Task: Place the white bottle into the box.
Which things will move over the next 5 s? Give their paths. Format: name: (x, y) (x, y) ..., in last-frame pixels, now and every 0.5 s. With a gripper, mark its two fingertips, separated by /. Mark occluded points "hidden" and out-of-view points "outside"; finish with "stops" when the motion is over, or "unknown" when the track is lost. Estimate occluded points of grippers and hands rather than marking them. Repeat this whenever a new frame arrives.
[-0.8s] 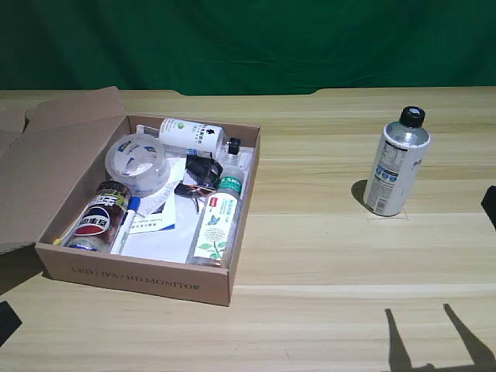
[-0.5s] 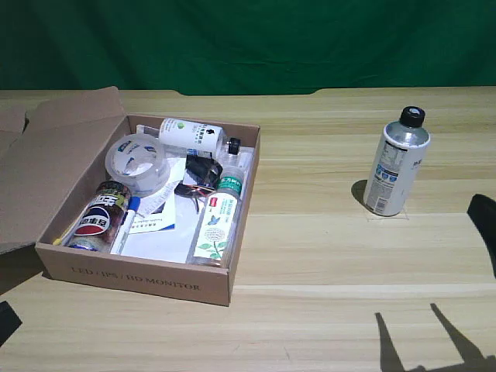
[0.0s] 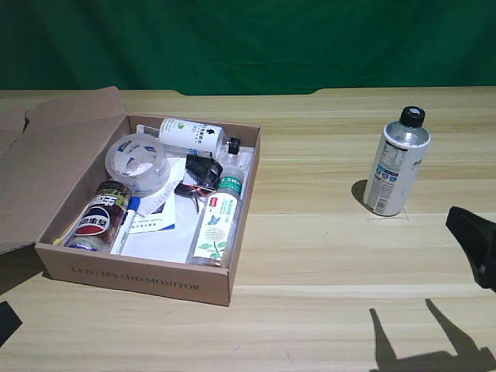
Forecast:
white bottle with black cap: (396, 164) (396, 164) (396, 164) (396, 164) (396, 162) (389, 158) (379, 151) (370, 145) (366, 147) stops
gripper: (459, 218)/outside (446, 182)/outside (399, 165)/(442, 160) (384, 137)/(424, 135) (384, 143)/(423, 141) (373, 161)/(410, 159) (366, 183)/(399, 182) (370, 177)/(370, 177) (372, 161)/(373, 161) (370, 141)/(371, 141) (338, 139)/(376, 136)

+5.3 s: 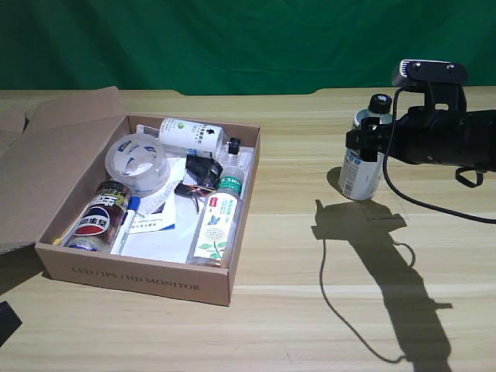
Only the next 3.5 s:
white bottle with black cap: (367, 150) (367, 150) (365, 148) (354, 134) (308, 122) (176, 146) (161, 171) (160, 195)
gripper: (352, 139)/(393, 137) (360, 119)/(402, 118) (349, 136)/(388, 135) (345, 138)/(376, 135) (322, 90)/(353, 87) (169, 134)/(201, 122) (147, 165)/(178, 150) (141, 159)/(179, 142)

